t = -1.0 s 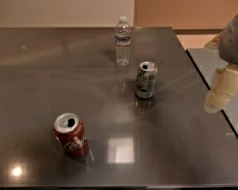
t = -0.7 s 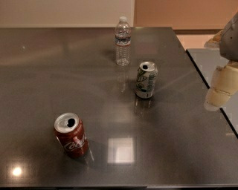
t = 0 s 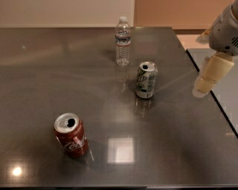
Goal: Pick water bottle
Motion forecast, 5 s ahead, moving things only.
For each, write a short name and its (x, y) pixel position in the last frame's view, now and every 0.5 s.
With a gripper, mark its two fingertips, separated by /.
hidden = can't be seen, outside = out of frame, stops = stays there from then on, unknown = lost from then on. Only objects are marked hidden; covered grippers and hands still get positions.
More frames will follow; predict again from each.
robot gripper: (198, 94)/(198, 41) (187, 82)/(192, 35) (175, 70)/(186, 30) (163, 60)/(177, 26) (149, 54)/(165, 25) (137, 48)/(153, 25) (127, 46)/(141, 27) (120, 45)/(132, 27) (115, 45)/(125, 30) (117, 41)/(124, 30) (118, 37)/(123, 30)

